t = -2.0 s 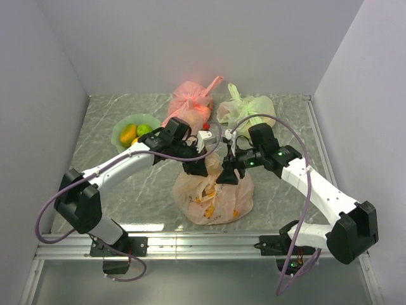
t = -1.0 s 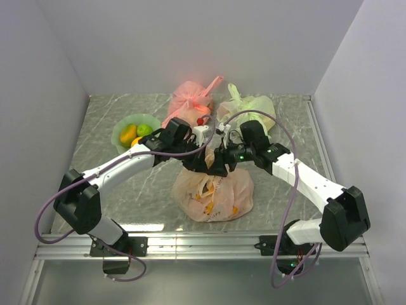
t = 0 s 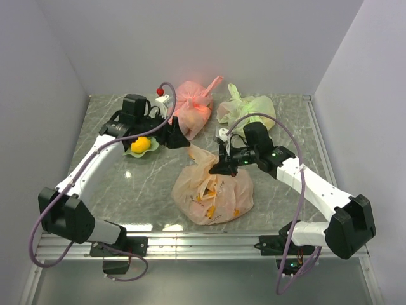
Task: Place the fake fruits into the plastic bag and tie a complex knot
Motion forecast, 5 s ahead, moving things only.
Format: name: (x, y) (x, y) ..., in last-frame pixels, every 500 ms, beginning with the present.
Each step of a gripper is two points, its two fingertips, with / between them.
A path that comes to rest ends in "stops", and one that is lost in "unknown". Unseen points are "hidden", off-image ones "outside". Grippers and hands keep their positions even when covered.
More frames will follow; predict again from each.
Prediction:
pale orange plastic bag: (213, 191) (213, 190) (213, 190) (215, 190) (219, 190) (221, 190) (220, 190) (220, 189) (211, 189) stops
robot's left gripper: (180, 137)/(190, 144) (188, 150)/(192, 149) (192, 150)/(192, 150) (213, 186)/(213, 186) (216, 181)/(216, 181) (221, 174)/(221, 174) (224, 172)/(224, 172) (225, 173)/(225, 173) (222, 174)/(222, 174) stops
robot's right gripper: (209, 172)/(209, 172) (210, 173)/(210, 173) (210, 169)/(210, 169) (209, 165)/(209, 165) (212, 169)/(212, 169) (217, 164)/(227, 163) (238, 152)/(243, 151) (227, 175)/(234, 178) (207, 181)/(214, 184) (219, 176)/(227, 171) (222, 174)/(223, 173)

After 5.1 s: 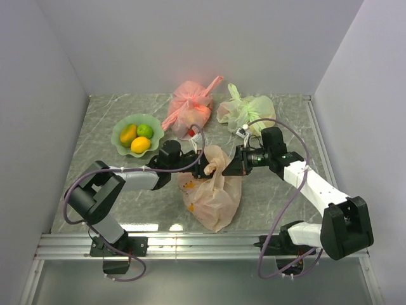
robot's left gripper: (221, 176)/(221, 176) (224, 175)/(224, 175) (224, 174)/(224, 174) (224, 175)/(224, 175) (226, 173)/(226, 173) (227, 173)/(227, 173) (228, 175)/(228, 175) (229, 175)/(229, 175) (229, 175)/(229, 175) (228, 175)/(228, 175) (196, 158)/(200, 163)
robot's right gripper: (222, 173)/(222, 173) (216, 181)/(216, 181) (234, 161)/(235, 160) (221, 175)/(228, 171) (211, 177)/(218, 175) (205, 174)/(211, 174) (211, 177)/(218, 172) (228, 171)/(231, 170) stops

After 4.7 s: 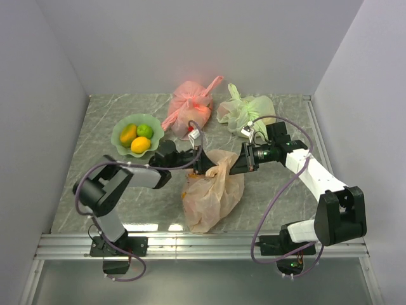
pale orange plastic bag: (213, 189) (213, 189) (213, 189) (211, 183) (205, 176) (199, 172) (199, 172) (199, 172) (199, 172) (198, 172) (199, 168)
robot's left gripper: (222, 171)/(223, 172) (192, 154)/(198, 164) (202, 168)/(209, 178) (198, 170)/(198, 170) (165, 164)/(165, 164) (166, 158)/(179, 164) (163, 150)/(177, 159) (160, 149)/(175, 158) (160, 152)/(173, 164) (162, 149)/(169, 167) (168, 159)/(168, 159)
robot's right gripper: (229, 172)/(229, 172) (230, 171)/(230, 171) (228, 172)/(228, 172) (236, 169)/(236, 169) (265, 168)/(265, 168) (236, 160)/(247, 155) (219, 157)/(231, 153) (211, 160)/(222, 158) (213, 162)/(216, 162) (215, 161)/(215, 161) (224, 155)/(224, 155)

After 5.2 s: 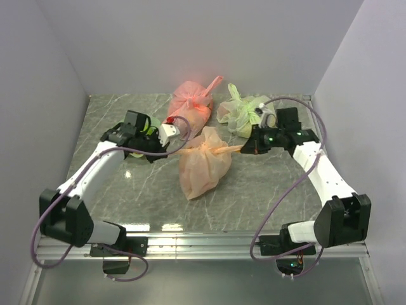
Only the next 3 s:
pale orange plastic bag: (204, 163) (209, 171) (207, 162) (207, 157) (210, 147) stops
robot's left gripper: (166, 156)/(166, 156) (165, 163)/(165, 163) (161, 152)/(161, 152) (164, 140)/(164, 140) (157, 132)/(171, 141) (131, 114)/(150, 120) (133, 152)/(151, 155)
robot's right gripper: (243, 151)/(243, 151) (251, 166)/(251, 166) (251, 160)/(251, 160) (249, 149)/(249, 149) (249, 148)/(260, 147) (252, 144)/(267, 140) (254, 164)/(271, 163)

